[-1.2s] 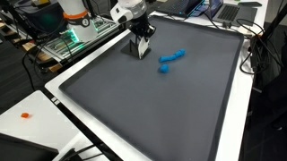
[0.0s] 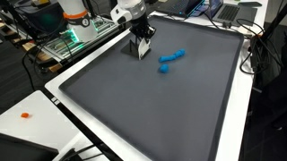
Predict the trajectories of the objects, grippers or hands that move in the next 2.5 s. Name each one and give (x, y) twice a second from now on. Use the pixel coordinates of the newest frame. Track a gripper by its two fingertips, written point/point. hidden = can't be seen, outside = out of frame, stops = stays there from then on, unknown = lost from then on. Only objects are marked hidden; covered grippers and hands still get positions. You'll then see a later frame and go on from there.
gripper: (146, 42)/(147, 42) (147, 42)/(147, 42) (143, 42)/(150, 43) (139, 37)/(154, 39) (135, 30)/(152, 31) (131, 17)/(152, 15)

